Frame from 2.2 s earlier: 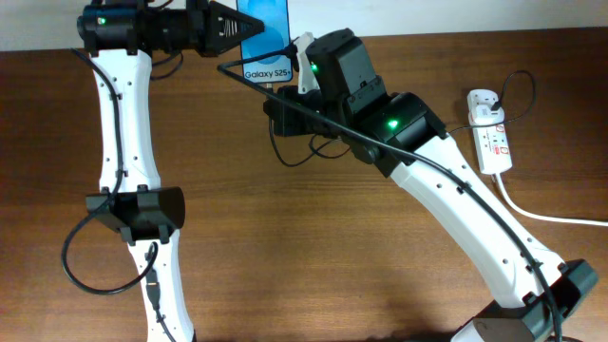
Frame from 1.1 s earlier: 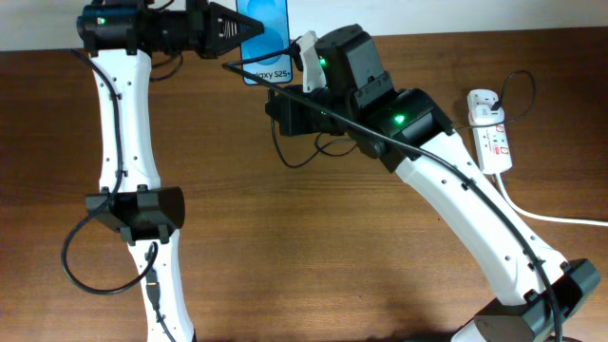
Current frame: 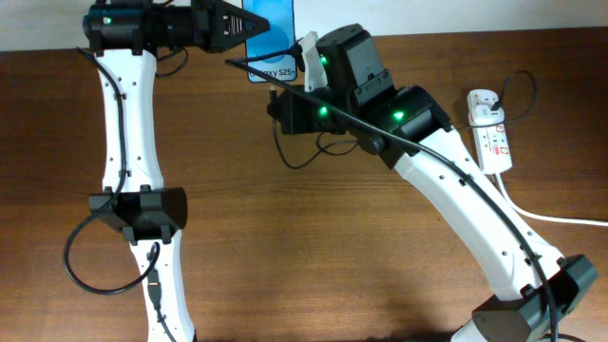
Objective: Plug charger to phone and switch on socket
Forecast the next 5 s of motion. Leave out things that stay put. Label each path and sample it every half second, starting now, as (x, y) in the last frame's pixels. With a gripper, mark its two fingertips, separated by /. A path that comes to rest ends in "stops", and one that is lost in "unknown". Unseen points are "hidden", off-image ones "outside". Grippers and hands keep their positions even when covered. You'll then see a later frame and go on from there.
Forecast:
robot's right gripper: (271, 109)/(271, 109) (270, 108)/(270, 108) (271, 106)/(272, 106) (272, 105)/(272, 105) (270, 104)/(270, 104) (272, 105)/(273, 105) (269, 103)/(269, 103) (268, 101)/(269, 101) (267, 101)/(267, 101) (264, 102)/(266, 102) (250, 93)/(290, 92)

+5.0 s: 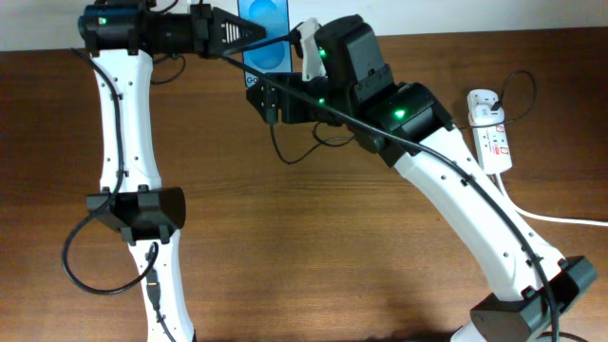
blue-screen smartphone: (265, 41) (269, 75) (272, 112) (276, 139) (281, 142) (286, 144) (284, 146) stops
black charger cable: (352, 140) (368, 153) (383, 168) (391, 176) (396, 179) stops
robot's left gripper: (263, 31)/(263, 31) (263, 93)/(263, 93) (279, 122)/(279, 122) (277, 142)/(277, 142) (288, 144)/(288, 144) (281, 144)/(288, 141) (275, 146)/(284, 143) (257, 148)/(287, 140) (166, 79)/(214, 75) stops
robot's right gripper: (250, 93)/(290, 92) (331, 125)/(379, 134) (350, 132)/(398, 139) (350, 132)/(398, 139) (350, 133)/(399, 140) (350, 134)/(399, 141) (350, 134)/(399, 141) (356, 134)/(406, 140) (498, 107)/(539, 135) (520, 124)/(557, 151) (503, 125)/(539, 150)

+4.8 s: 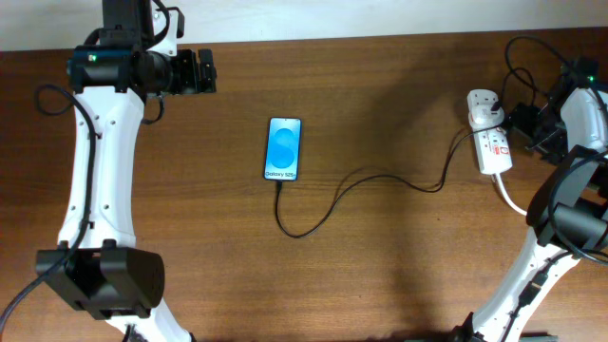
robot's right gripper: (505, 129)/(541, 154) (501, 124)/(535, 150) (500, 125)/(533, 151) (499, 125)/(533, 149) (499, 122)/(530, 149) (497, 122)/(528, 149) (497, 123)/(530, 148) (496, 123)/(530, 146) (496, 123)/(529, 148) (473, 110)/(506, 134) (501, 122)/(536, 147)

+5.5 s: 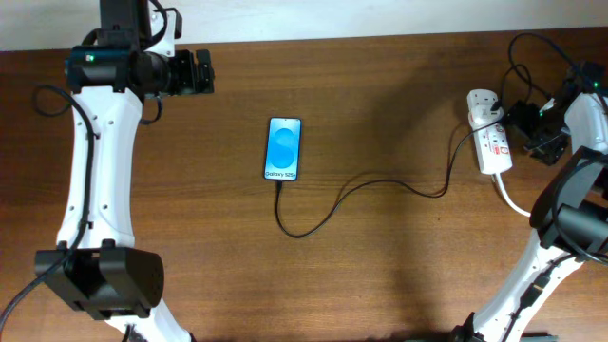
robot's right gripper: (498, 123)/(530, 150) (499, 122)/(527, 151) (496, 124)/(523, 153) (496, 125)/(524, 155) (499, 122)/(528, 150) (496, 122)/(526, 150) (488, 127)/(518, 155) (503, 165)/(544, 200) (472, 211)/(519, 241) (481, 247)/(538, 266) (450, 236)/(505, 236)

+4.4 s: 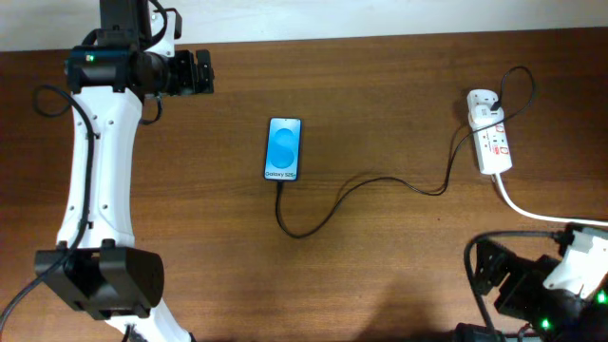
robot's left gripper: (163, 83)/(211, 78) (163, 83)/(211, 78) (163, 83)/(211, 78) (163, 83)/(211, 78) (163, 83)/(211, 78) (156, 100)/(205, 95) (138, 182)/(195, 179) (130, 220)/(188, 216) (135, 213)/(191, 208) (140, 226)/(189, 214) (141, 224)/(192, 216)
robot's right gripper: (481, 241)/(539, 260) (464, 234)/(519, 247) (428, 214)/(480, 204) (417, 206)/(466, 197) (420, 206)/(470, 200) stops

